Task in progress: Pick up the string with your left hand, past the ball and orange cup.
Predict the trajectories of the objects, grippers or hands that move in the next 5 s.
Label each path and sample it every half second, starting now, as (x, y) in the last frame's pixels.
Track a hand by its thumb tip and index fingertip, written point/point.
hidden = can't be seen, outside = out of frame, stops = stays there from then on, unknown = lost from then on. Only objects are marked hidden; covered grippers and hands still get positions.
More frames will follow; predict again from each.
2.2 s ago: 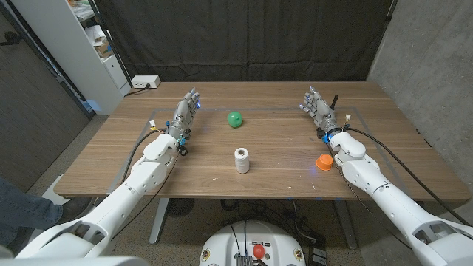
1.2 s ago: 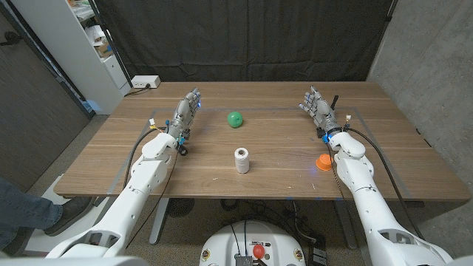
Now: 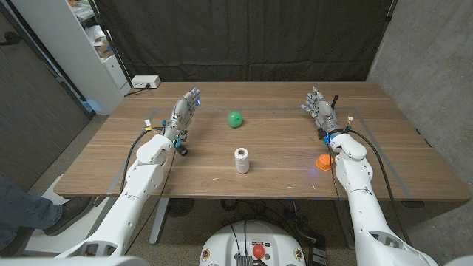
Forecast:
left hand: (199, 90)/(196, 88) (201, 89)/(198, 88) (203, 88)/(200, 87) (204, 88)/(200, 88) (206, 89)/(203, 89) (208, 90)/(206, 89) (209, 91)/(208, 90) (210, 92)/(209, 90) (209, 94)/(210, 91) (211, 98)/(212, 94) (212, 103)/(214, 96)
right hand: (314, 87)/(308, 94) (316, 86)/(309, 93) (318, 85)/(310, 92) (319, 85)/(311, 92) (321, 86)/(314, 92) (323, 85)/(315, 92) (323, 84)/(316, 91) (322, 82)/(315, 89) stops

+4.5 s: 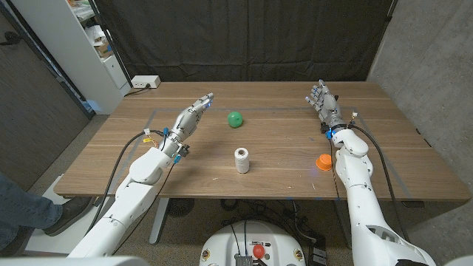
left hand: (211, 98)/(212, 94) (212, 103)/(214, 96) (214, 107)/(215, 98) (217, 112)/(216, 100) (220, 116)/(217, 101) (224, 121)/(219, 103) (228, 126)/(220, 106) (229, 130)/(220, 108) (228, 133)/(218, 111) (227, 135)/(217, 113) (228, 138)/(216, 116)

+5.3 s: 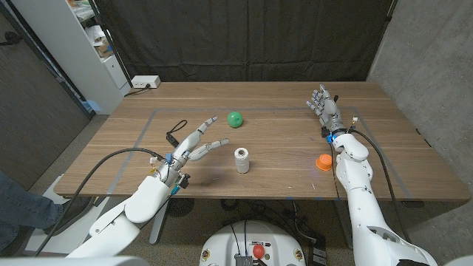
left hand: (229, 140)/(217, 117) (231, 144)/(219, 121) (233, 147)/(221, 123) (237, 150)/(224, 125) (241, 152)/(228, 128) (242, 156)/(231, 132) (245, 158)/(231, 134) (247, 160)/(234, 136) (250, 162)/(236, 138) (253, 163)/(240, 140) (253, 162)/(243, 142)

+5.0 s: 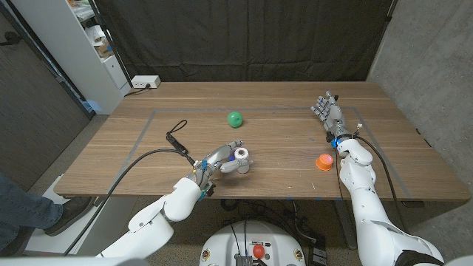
white spool of string: (242, 160) (241, 159) (241, 159) (240, 158) (239, 157) (238, 156) (236, 155) (235, 153) (235, 150) (235, 148) (236, 144)
left hand: (253, 162)/(243, 142) (251, 160)/(241, 146) (251, 160)/(241, 146) (249, 161)/(242, 147) (247, 161)/(243, 147) (246, 160)/(242, 147) (245, 159)/(241, 146) (245, 157)/(240, 143) (244, 155)/(240, 140) (244, 152)/(241, 137) (244, 148)/(242, 133)

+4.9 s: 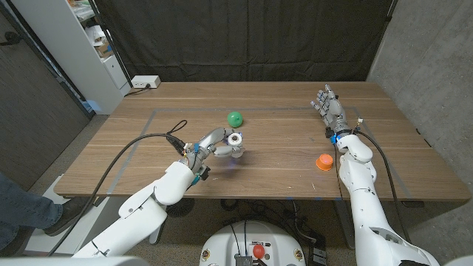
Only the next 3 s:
white spool of string: (236, 145) (236, 140) (235, 134) (235, 129) (236, 123) (236, 117) (236, 113)
left hand: (244, 149)/(242, 134) (245, 144)/(242, 130) (244, 139)/(242, 125) (245, 134)/(243, 120) (245, 129)/(244, 113) (245, 123)/(244, 107) (245, 120)/(244, 102)

